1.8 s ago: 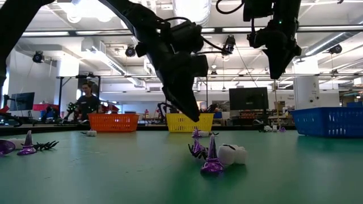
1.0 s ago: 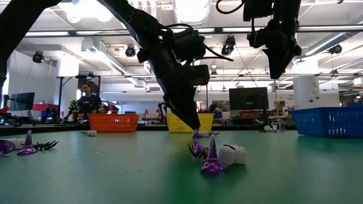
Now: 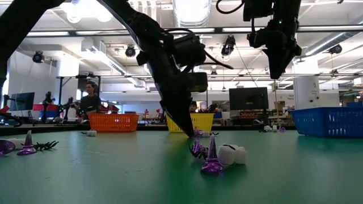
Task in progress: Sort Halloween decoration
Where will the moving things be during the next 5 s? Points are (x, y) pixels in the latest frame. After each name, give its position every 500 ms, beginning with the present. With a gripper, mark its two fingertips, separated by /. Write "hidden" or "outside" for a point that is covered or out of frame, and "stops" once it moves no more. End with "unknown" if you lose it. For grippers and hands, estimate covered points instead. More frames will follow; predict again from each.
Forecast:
purple witch hat: (197, 133) (198, 133) (198, 133) (198, 133) (198, 133) (199, 133) (201, 128) (201, 116) (197, 105) (189, 101) (174, 95)
robot's left gripper: (191, 136)/(191, 136) (192, 132)/(192, 132) (192, 131)/(192, 130) (196, 130)/(197, 127) (198, 129)/(199, 127) (196, 135)/(196, 134) (196, 133)/(196, 133) (196, 113)/(196, 113) (190, 107)/(190, 107) (184, 101)/(184, 101) (171, 94)/(171, 94)

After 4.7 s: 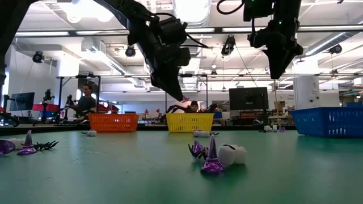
purple witch hat: (185, 100) (167, 92) (139, 95) (121, 111) hidden hidden hidden hidden hidden hidden hidden
robot's left gripper: (180, 99)/(180, 99) (162, 92)/(162, 92) (135, 95)/(135, 95) (119, 109)/(119, 109) (118, 109)/(118, 109) (124, 99)/(125, 98) (130, 73)/(130, 71) (128, 63)/(127, 61) stops
robot's right gripper: (274, 79)/(277, 79) (275, 79)/(277, 79) (275, 79)/(277, 79) (275, 79)/(277, 79) (274, 79)/(277, 79) (273, 78)/(277, 79) (240, 76)/(244, 79) (239, 100)/(244, 101) (252, 106)/(257, 106) (261, 123)/(266, 122) (261, 130)/(266, 129)

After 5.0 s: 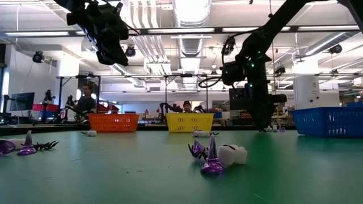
black toy spider: (263, 130) (264, 130) (266, 131) (266, 131) (267, 131) (267, 131) (267, 131) (267, 131) (267, 131) (266, 130) (254, 127)
robot's right gripper: (261, 130)/(266, 129) (264, 136)/(269, 135) (269, 132)/(269, 132) (262, 119)/(262, 119) (260, 120)/(263, 119) (259, 121)/(268, 120) (260, 125)/(269, 125) (263, 130)/(272, 129) (266, 134)/(275, 133) (269, 134)/(270, 134) (252, 124)/(253, 124)

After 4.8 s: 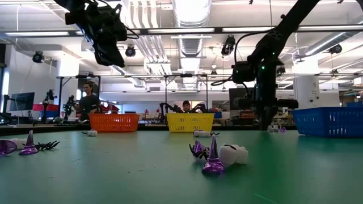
black toy spider: (264, 130) (239, 122) (214, 115) (195, 109) hidden hidden hidden hidden hidden hidden hidden
robot's left gripper: (122, 66)/(122, 63) (121, 66)/(121, 63) (121, 66)/(121, 63) (122, 66)/(122, 63) (122, 66)/(122, 63) (113, 69)/(113, 66) (89, 88)/(88, 80) (74, 96)/(75, 87) (64, 99)/(67, 90) (30, 120)/(34, 112) (22, 138)/(26, 136)
robot's right gripper: (264, 130)/(264, 130) (231, 109)/(231, 109) (207, 96)/(207, 96) (199, 108)/(199, 108) (194, 106)/(198, 108) (186, 87)/(190, 89) (183, 81)/(188, 84) (190, 83)/(195, 86) (208, 68)/(211, 70) (213, 51)/(216, 54) (220, 50)/(222, 53)

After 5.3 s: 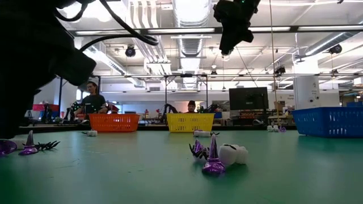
white toy ghost: (16, 143) (19, 137) (21, 129) (23, 122) (56, 97) (93, 70) (125, 47) (144, 37) (151, 32) (151, 36) (146, 92)
black toy spider: (45, 146) (48, 146) (50, 146) stops
robot's left gripper: (2, 142)/(6, 140) (4, 145)/(8, 145) (7, 148)/(8, 148) (29, 126)/(29, 126) (88, 71)/(88, 71) (109, 60)/(110, 60) (129, 46)/(129, 46) (143, 37)/(143, 37) (149, 31)/(149, 31) (149, 32)/(150, 32) (142, 39)/(142, 38)
robot's right gripper: (221, 50)/(224, 52) (221, 50)/(224, 53) (221, 50)/(224, 53) (221, 49)/(224, 52) (223, 44)/(225, 48) (214, 33)/(215, 39) (185, 12)/(188, 23) (161, 19)/(166, 31) (151, 19)/(157, 31) (151, 25)/(155, 32) (158, 38)/(162, 44)

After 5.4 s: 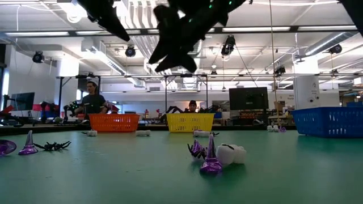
white toy ghost: (143, 133) (143, 133) (143, 133) (143, 133) (143, 133) (142, 125) (164, 111) (204, 96) (257, 91) (297, 96) (312, 99)
robot's left gripper: (128, 40)/(129, 40) (118, 46)/(118, 46) (117, 47)/(117, 47) (117, 47)/(117, 47) (117, 47)/(117, 47) (117, 47)/(117, 47) (113, 46)/(113, 46) (106, 38)/(106, 37) stops
robot's right gripper: (151, 64)/(156, 71) (144, 103)/(148, 106) (143, 118)/(146, 120) (145, 133)/(149, 134) (149, 136)/(150, 136) (145, 124)/(145, 124) (170, 111)/(170, 111) (208, 92)/(208, 92) (264, 85)/(265, 85) (307, 92)/(308, 92) (330, 98)/(330, 98)

